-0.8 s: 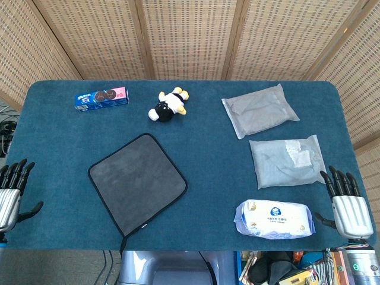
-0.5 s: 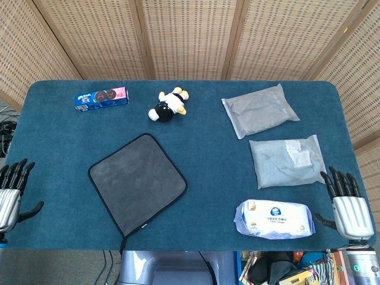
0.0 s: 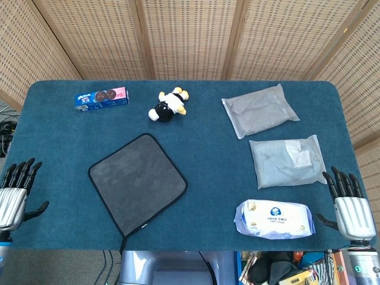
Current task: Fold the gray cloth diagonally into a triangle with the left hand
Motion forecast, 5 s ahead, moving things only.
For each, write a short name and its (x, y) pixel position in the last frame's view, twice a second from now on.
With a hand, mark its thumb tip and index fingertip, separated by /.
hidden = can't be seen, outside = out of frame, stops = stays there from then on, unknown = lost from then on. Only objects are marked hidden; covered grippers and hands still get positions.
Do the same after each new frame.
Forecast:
gray cloth with green underside: (137, 183) (137, 183) (137, 183) (137, 183) (137, 183) (137, 183) (137, 183) (137, 182) (137, 181) (137, 178) (138, 175)
left robot hand: (49, 202)/(42, 162) (56, 205)/(52, 166) (85, 216)/(90, 185) (116, 234)/(127, 205) (118, 239)/(132, 211) (123, 237)/(136, 209) (129, 225)/(136, 202) (133, 214)/(135, 194) (129, 211)/(134, 189) (129, 199)/(133, 177) (132, 180)/(135, 157)
right robot hand: (317, 215)/(323, 172) (313, 215)/(318, 173) (312, 216)/(316, 173) (316, 214)/(324, 171) (320, 210)/(332, 169) (321, 209)/(335, 168) (321, 209)/(335, 167) (321, 210)/(336, 167) (321, 210)/(336, 168) (320, 210)/(335, 168) (318, 211)/(332, 169)

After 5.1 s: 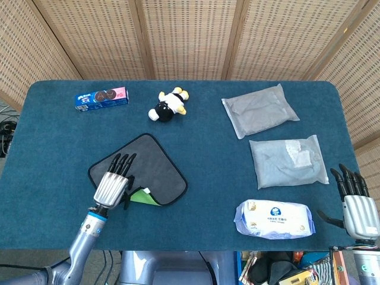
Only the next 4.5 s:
gray cloth with green underside: (138, 174) (139, 171) (140, 168) (141, 166) (141, 164) (141, 163) (141, 162) stops
left robot hand: (133, 176)/(136, 153) (141, 159)/(144, 138) (149, 145)/(151, 124) (146, 140)/(147, 120) (147, 133)/(148, 113) (146, 134)/(145, 113) (143, 129)/(142, 108) (141, 139)/(143, 109) (133, 159)/(139, 120) (123, 176)/(129, 136)
right robot hand: (317, 211)/(331, 169) (316, 211)/(329, 169) (316, 210)/(328, 168) (315, 210)/(328, 168) (313, 211)/(324, 169) (314, 210)/(325, 168) (312, 210)/(323, 169) (310, 210)/(322, 169) (313, 210)/(324, 169) (318, 210)/(328, 168)

